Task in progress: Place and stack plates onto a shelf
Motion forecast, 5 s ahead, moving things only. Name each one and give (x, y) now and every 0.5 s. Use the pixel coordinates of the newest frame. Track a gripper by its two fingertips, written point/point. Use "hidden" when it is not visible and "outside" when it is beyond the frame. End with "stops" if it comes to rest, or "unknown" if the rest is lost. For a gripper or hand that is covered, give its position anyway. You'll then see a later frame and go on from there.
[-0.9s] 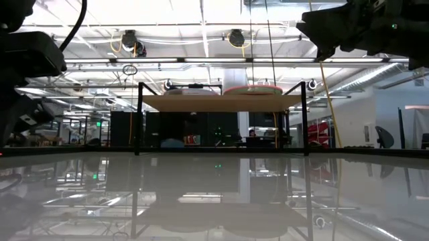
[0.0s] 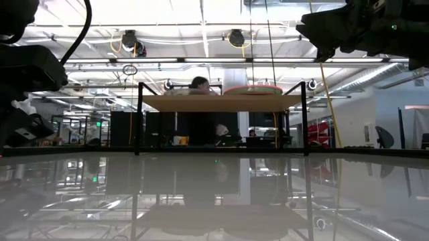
translucent pink plate: hidden (76, 72) (111, 76) (170, 84) (193, 89) (192, 92) stops
robot's left gripper: outside (26, 112)/(25, 112) (169, 41)/(169, 41) (177, 74)/(177, 74) (177, 86)/(178, 85) (174, 71)/(178, 66) (158, 12)/(158, 8) (135, 4)/outside (118, 11)/(115, 7) (113, 30)/(112, 29) (109, 40)/(109, 40)
robot's right gripper: (302, 19)/(296, 27) (301, 19)/(295, 27) (301, 19)/(295, 27) (301, 20)/(295, 27) (301, 20)/(295, 28) (301, 21)/(295, 29) (307, 32)/(301, 39) (320, 41)/(317, 44) (328, 46)/(328, 46) (329, 58)/(329, 58) (330, 71)/(330, 71)

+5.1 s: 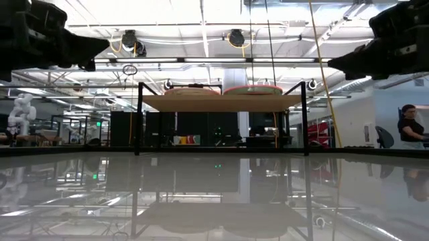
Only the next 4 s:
robot's left gripper: (109, 43)/(109, 43) (109, 60)/(109, 60) (107, 71)/(107, 71) (108, 84)/(107, 83) stops
robot's right gripper: (330, 73)/(330, 73) (331, 79)/(331, 79) (332, 82)/(332, 82) (336, 97)/(336, 97) (334, 93)/(334, 93) stops

